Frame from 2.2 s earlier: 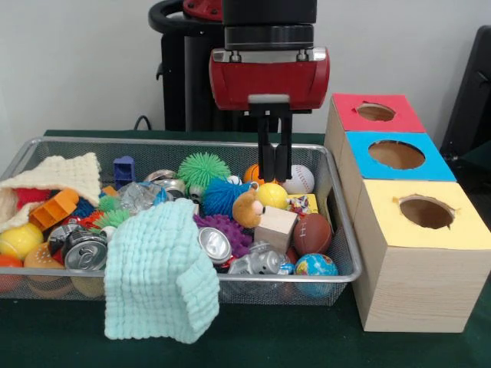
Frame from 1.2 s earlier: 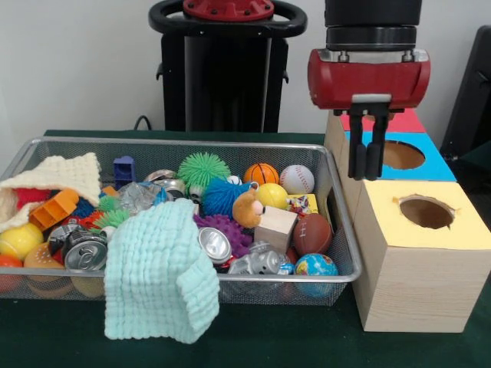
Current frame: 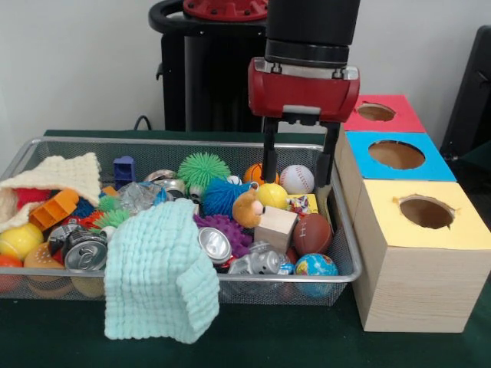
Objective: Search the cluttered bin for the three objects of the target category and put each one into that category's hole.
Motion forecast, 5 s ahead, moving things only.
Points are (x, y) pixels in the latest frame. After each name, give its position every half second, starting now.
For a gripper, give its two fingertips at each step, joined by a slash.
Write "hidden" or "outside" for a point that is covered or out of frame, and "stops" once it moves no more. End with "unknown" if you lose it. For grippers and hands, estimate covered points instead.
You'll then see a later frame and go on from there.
crumpled polka-dot paper: (295, 204) (295, 204) (295, 204) (295, 204) (295, 204) (295, 206) (295, 207) (294, 209) (292, 212) (292, 206) (280, 180)
gripper: (309, 184)/(270, 181) (303, 193)/(267, 190) (291, 210)/(257, 208) (304, 211)/(273, 209) (303, 202)/(274, 200) (303, 208)/(277, 206) (303, 207)/(278, 205) (295, 207)/(280, 206) (286, 205)/(286, 205) (281, 197)/(281, 197) (273, 162)/(273, 162)

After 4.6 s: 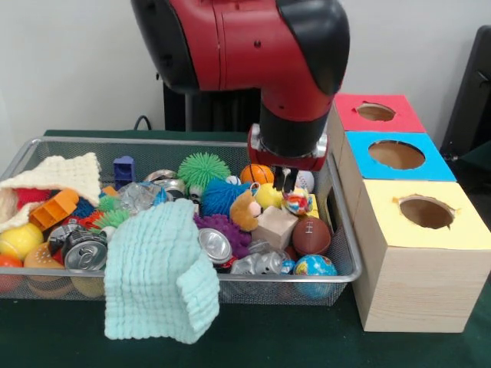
crumpled polka-dot paper: (292, 199) (278, 176) (305, 127) (359, 120) (406, 162) (433, 192) (433, 201) (431, 205) (430, 205) (424, 203) (415, 200)
gripper: (282, 198)/(282, 198) (273, 164)/(273, 164) (285, 115)/(285, 115) (341, 89)/(341, 89) (409, 132)/(409, 132) (437, 165)/(437, 165) (442, 184)/(442, 184) (426, 210)/(426, 210) (417, 225)/(417, 225) (398, 214)/(398, 214) (361, 179)/(359, 179)

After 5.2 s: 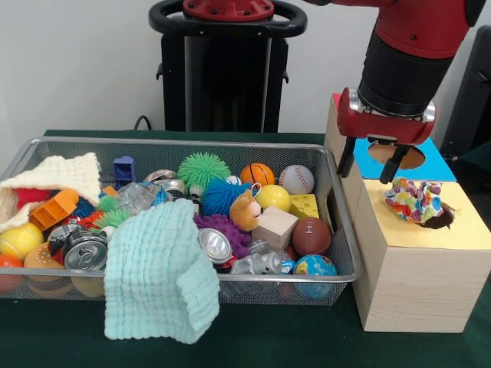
crumpled polka-dot paper: (415, 200) (415, 200) (415, 200) (415, 200) (415, 200) (415, 200) (415, 200) (416, 204) (418, 209) (417, 211) (418, 215)
gripper: (372, 179)/(342, 175) (384, 181)/(354, 178) (383, 179)/(383, 179) (399, 177)/(399, 177) (421, 161)/(421, 161) (422, 157)/(422, 157) (411, 172)/(411, 172) (411, 203)/(411, 203) (410, 209)/(410, 209) (411, 206)/(411, 206) (415, 221)/(415, 221)

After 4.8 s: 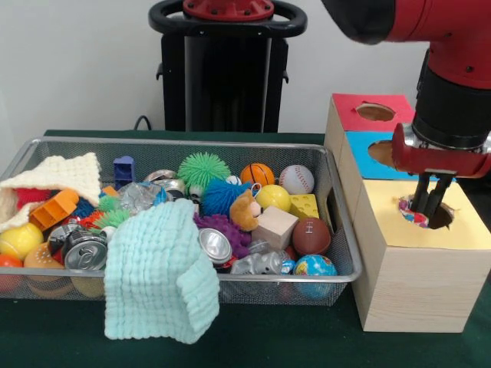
gripper: (415, 212)/(415, 212) (409, 227)/(409, 227) (411, 224)/(411, 224) (420, 209)/(420, 209) (426, 189)/(426, 189) (431, 177)/(431, 177) (413, 158)/(413, 158) (365, 164)/(365, 164) (285, 165)/(285, 165) (222, 164)/(179, 158) (238, 171)/(194, 166)

